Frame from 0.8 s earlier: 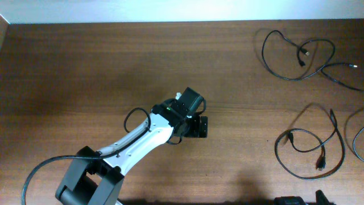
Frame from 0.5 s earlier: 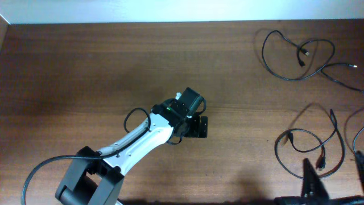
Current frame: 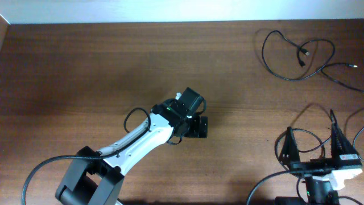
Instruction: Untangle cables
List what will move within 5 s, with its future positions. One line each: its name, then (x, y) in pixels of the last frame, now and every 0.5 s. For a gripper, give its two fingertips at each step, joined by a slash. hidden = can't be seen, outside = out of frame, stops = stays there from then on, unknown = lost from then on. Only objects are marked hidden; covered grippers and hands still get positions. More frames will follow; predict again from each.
robot's left gripper: (178, 129)/(204, 130) (178, 129)/(204, 130) (178, 129)/(204, 130) (178, 129)/(204, 130) (178, 129)/(204, 130) (122, 100)/(150, 91) (73, 145)/(108, 138) (100, 124)/(130, 124) stops
robot's right gripper: (290, 126)/(332, 123) (275, 120)/(310, 118) (264, 123)/(295, 121) (269, 122)/(299, 124) stops

